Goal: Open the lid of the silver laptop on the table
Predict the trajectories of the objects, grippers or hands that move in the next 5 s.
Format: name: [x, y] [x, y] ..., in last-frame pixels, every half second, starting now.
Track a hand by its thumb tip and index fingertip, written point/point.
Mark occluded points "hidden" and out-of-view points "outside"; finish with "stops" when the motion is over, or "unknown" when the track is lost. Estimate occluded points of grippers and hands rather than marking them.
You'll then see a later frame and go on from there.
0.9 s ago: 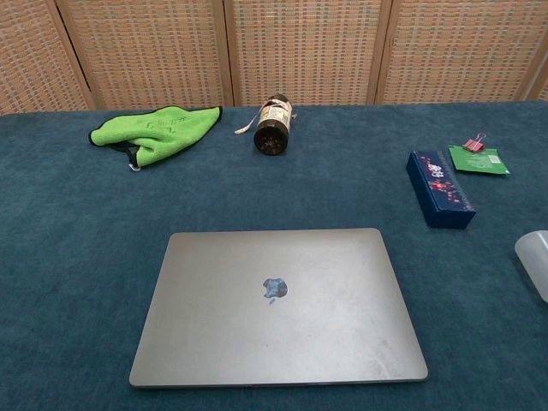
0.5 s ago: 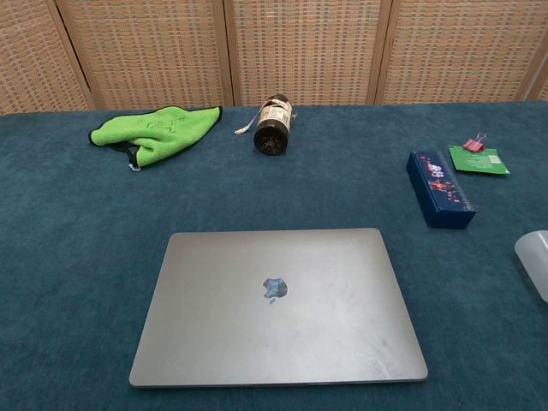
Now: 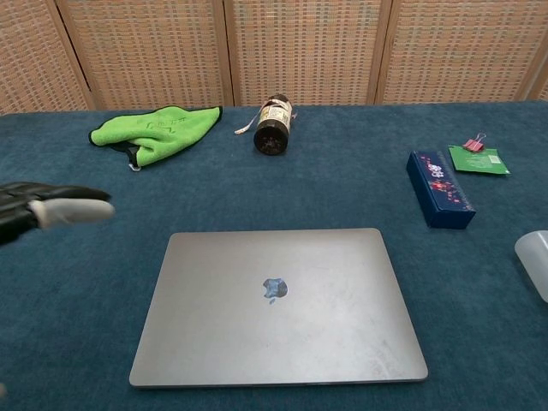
silver laptop: [277, 307] [277, 307] [277, 307] [277, 307] [277, 307] [278, 302] [285, 284] [288, 266] [288, 256] [286, 253] [285, 250]
left robot hand: [3, 391]/[112, 211] [154, 400]/[256, 247] [217, 407]/[320, 290] [251, 404]/[352, 300] [263, 400]/[362, 298] [270, 385]/[359, 288] [280, 349]/[354, 274] [287, 297]/[349, 229] [287, 265]/[344, 195] [282, 257]/[335, 186] [278, 253]/[330, 182]
right robot hand: outside outside outside outside outside outside outside outside [533, 318]/[456, 275] [487, 310]/[406, 294] [440, 314]/[371, 305]

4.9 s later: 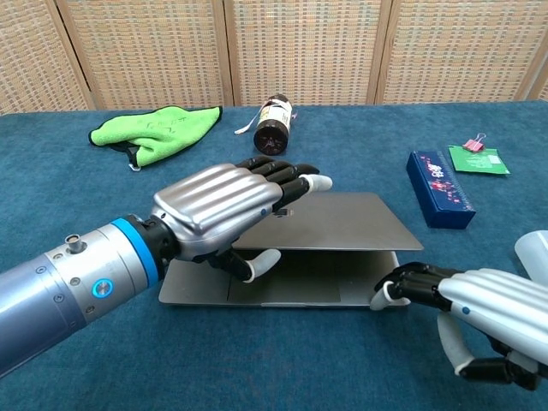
silver laptop: [285, 250] [284, 249] [284, 249] [285, 247] [286, 224] [287, 203] [287, 191] [287, 186] stops
left robot hand: [278, 253]/[330, 182] [276, 253]/[328, 182] [276, 256]/[330, 188] [255, 229]/[302, 160] [245, 164]/[280, 95] [242, 114]/[266, 46] [240, 95]/[257, 31] [228, 85]/[242, 22] [217, 80]/[230, 19] [204, 59]/[214, 0] outside
right robot hand: [444, 315]/[373, 307] [427, 312]/[364, 299] [419, 312]/[360, 301] [420, 309]/[362, 299] [423, 312]/[365, 302] [426, 314]/[369, 304] [427, 314]/[369, 304] [426, 313]/[369, 303] [426, 313]/[370, 301] [424, 304]/[366, 291] outside

